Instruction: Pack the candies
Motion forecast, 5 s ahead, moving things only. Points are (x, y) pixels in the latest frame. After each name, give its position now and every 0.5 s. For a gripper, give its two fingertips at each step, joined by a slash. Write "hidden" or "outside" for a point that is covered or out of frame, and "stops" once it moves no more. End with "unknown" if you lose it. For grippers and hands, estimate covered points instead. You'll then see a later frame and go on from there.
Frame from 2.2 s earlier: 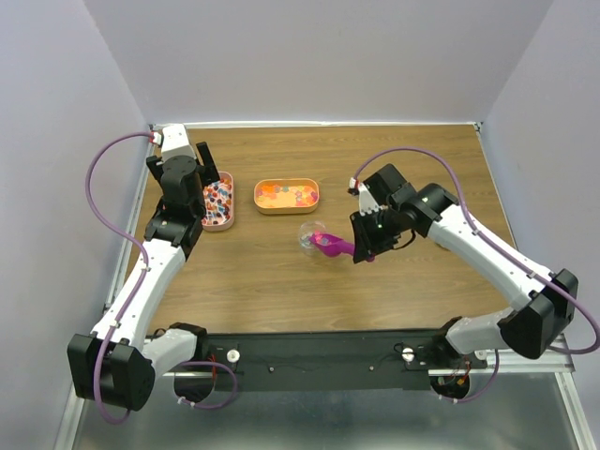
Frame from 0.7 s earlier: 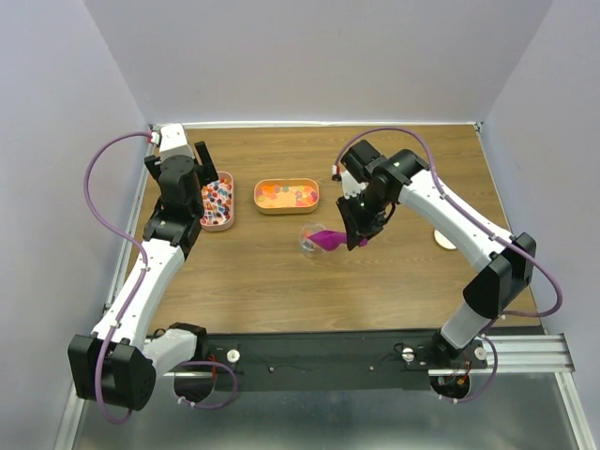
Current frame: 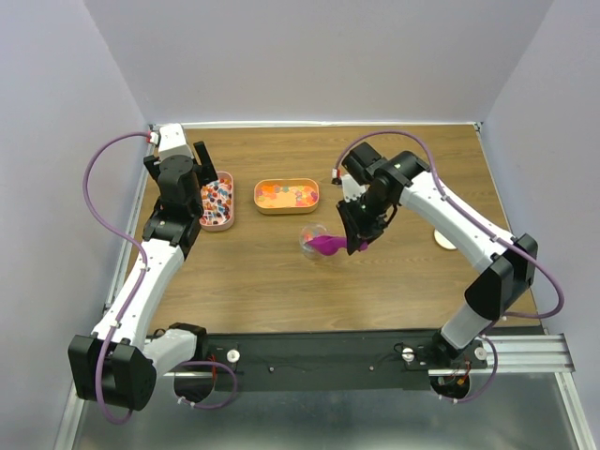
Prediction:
purple plastic scoop: (333, 245) (334, 230) (324, 198) (318, 181) (319, 185) (315, 190) (314, 195) (318, 198) (322, 200) (317, 200) (306, 200)
orange tray of gummy candies: (286, 196) (286, 196) (286, 196) (286, 196) (286, 196) (287, 196) (295, 197) (304, 203) (305, 209) stops
robot's left gripper: (170, 165)/(200, 157) (172, 165)/(202, 157) (211, 174)/(238, 172) (238, 196)/(257, 196) (249, 191)/(265, 191) (250, 195)/(265, 195) (263, 198)/(273, 200) (275, 202)/(278, 203) (274, 203)/(274, 203) stops
robot's right gripper: (350, 252)/(356, 250) (356, 243)/(361, 240) (347, 206)/(351, 200) (344, 191)/(347, 185) (348, 191)/(350, 185) (342, 196)/(344, 190) (341, 198)/(343, 192) (348, 201)/(349, 195) (352, 202)/(354, 196) (342, 203)/(344, 197) (332, 203)/(334, 197)

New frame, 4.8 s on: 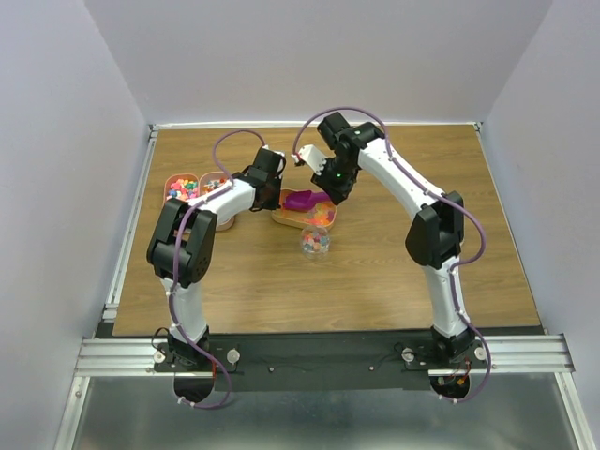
purple plastic scoop: (307, 200) (304, 201) (298, 197) (291, 198) (289, 204) (292, 197) (298, 191) (306, 190) (317, 205) (326, 226) (333, 244)
orange tray of gummy candies: (304, 209) (300, 208) (294, 205) (290, 204) (286, 205) (289, 200) stops
robot's left gripper: (273, 206)/(273, 206) (270, 204)/(270, 204) (264, 199)/(264, 199) (260, 193)/(260, 193) (257, 195)/(257, 195) (258, 191)/(258, 191) (255, 192)/(255, 192) (254, 193)/(260, 192) (247, 175)/(258, 174) (207, 156)/(224, 153) (176, 147)/(205, 139)
robot's right gripper: (335, 203)/(337, 198) (331, 208)/(333, 203) (323, 204)/(325, 199) (316, 205)/(318, 200) (316, 216)/(318, 211) (319, 207)/(321, 202) (326, 206)/(329, 201) (333, 200)/(336, 194) (349, 214)/(353, 209) (354, 245)/(358, 241) (358, 264)/(363, 260)

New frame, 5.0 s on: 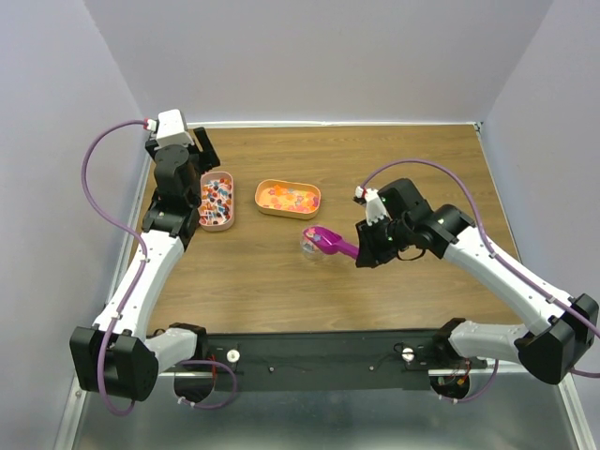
purple plastic scoop: (333, 244) (340, 256) (340, 252) (340, 248) (340, 248) (339, 247) (338, 229) (349, 204) (357, 191) stops
robot's left gripper: (176, 147)/(205, 139) (174, 148)/(204, 140) (173, 148)/(202, 140) (173, 148)/(202, 140) (172, 148)/(201, 140) (173, 148)/(202, 141) (181, 150)/(209, 143) (229, 164)/(255, 163) (251, 180)/(271, 181) (249, 189)/(260, 189) (257, 193)/(257, 193)
robot's right gripper: (358, 264)/(363, 261) (362, 272)/(367, 269) (361, 266)/(367, 264) (357, 260)/(363, 258) (355, 256)/(362, 254) (358, 261)/(364, 258) (364, 251)/(369, 247) (369, 239)/(375, 234) (375, 224)/(382, 221) stops

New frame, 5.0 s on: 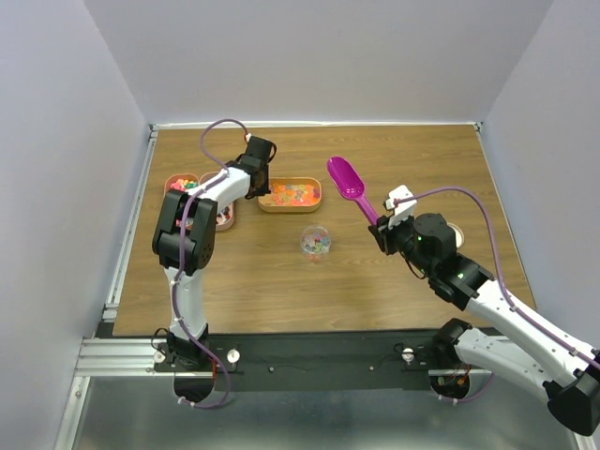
orange tray of gummy candies: (289, 194) (280, 198) (267, 185) (265, 183) (264, 184) (263, 184) (263, 184) (264, 184) (265, 183) (265, 181) (264, 169)
pink tray of lollipops: (217, 201) (217, 201) (217, 201) (217, 201) (217, 201) (217, 201) (217, 202) (221, 209) (240, 236) (265, 240) (272, 224)
robot's left gripper: (257, 193)/(257, 193) (251, 214)/(251, 214) (246, 208)/(246, 208) (245, 206)/(247, 201) (242, 197)/(251, 184) (220, 204)/(233, 199) (229, 205)/(236, 204) (234, 211)/(234, 211) (258, 250)/(258, 250) (281, 255)/(281, 255) (290, 232)/(290, 232)

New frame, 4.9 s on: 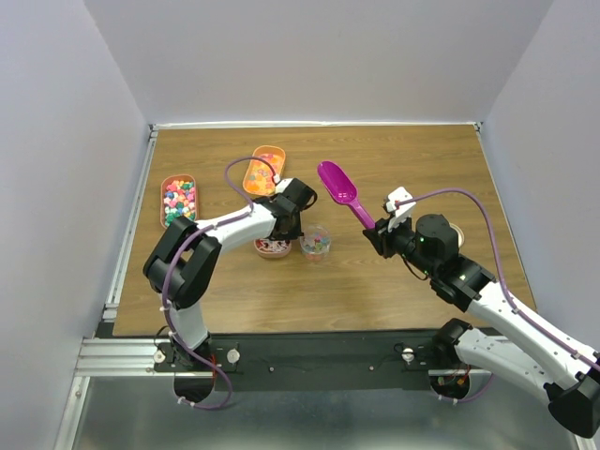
purple plastic scoop: (346, 193) (346, 193) (347, 192) (347, 192) (347, 192) (345, 194) (335, 198) (322, 204) (310, 209) (311, 214) (316, 214)
orange tray of gummy candies: (264, 172) (262, 160) stops
pink tray of lollipops: (271, 227) (276, 212) (276, 212) (285, 205) (293, 199) (293, 197) (291, 200) (289, 204) (287, 208) stops
robot's left gripper: (291, 236)/(291, 236) (293, 215)/(300, 213) (255, 224)/(276, 215) (262, 238)/(280, 230) (289, 208)/(305, 200) (248, 182)/(263, 179) (252, 188)/(264, 187) (260, 190)/(265, 190) (258, 210)/(258, 210) (252, 209)/(258, 206) (244, 194)/(259, 190)
robot's right gripper: (365, 229)/(371, 224) (365, 229)/(371, 225) (366, 228)/(372, 224) (366, 228)/(372, 224) (365, 229)/(371, 224) (364, 230)/(370, 225) (364, 230)/(370, 225) (363, 231)/(369, 226) (337, 230)/(341, 225) (342, 229)/(345, 223) (345, 220)/(347, 214)

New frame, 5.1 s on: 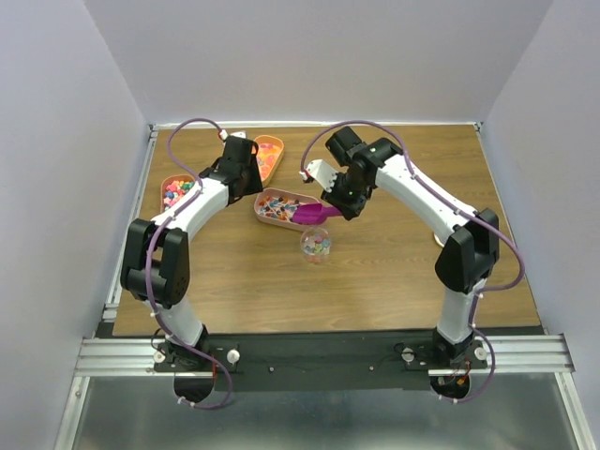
purple plastic scoop: (317, 213) (322, 210) (320, 207) (324, 201) (328, 204) (328, 206) (327, 206) (326, 207) (332, 211) (339, 214) (344, 214)
pink tray of lollipops: (287, 209) (287, 209) (287, 209) (287, 209) (287, 209) (287, 209) (288, 209) (295, 208) (302, 208) (309, 210) (312, 212)
robot's left gripper: (242, 189)/(257, 186) (247, 192)/(260, 191) (251, 196)/(263, 195) (253, 196)/(263, 195) (262, 200)/(272, 199) (261, 200)/(271, 199) (249, 200)/(258, 200) (260, 204)/(261, 204) (272, 207)/(272, 207) (280, 206)/(281, 206) (284, 198)/(287, 199)
robot's right gripper: (347, 218)/(349, 212) (350, 214)/(352, 208) (347, 212)/(349, 207) (355, 206)/(357, 199) (357, 214)/(360, 208) (356, 215)/(359, 209) (354, 214)/(356, 208) (353, 214)/(356, 208) (357, 216)/(359, 210) (366, 222)/(368, 216) (370, 219)/(373, 213)

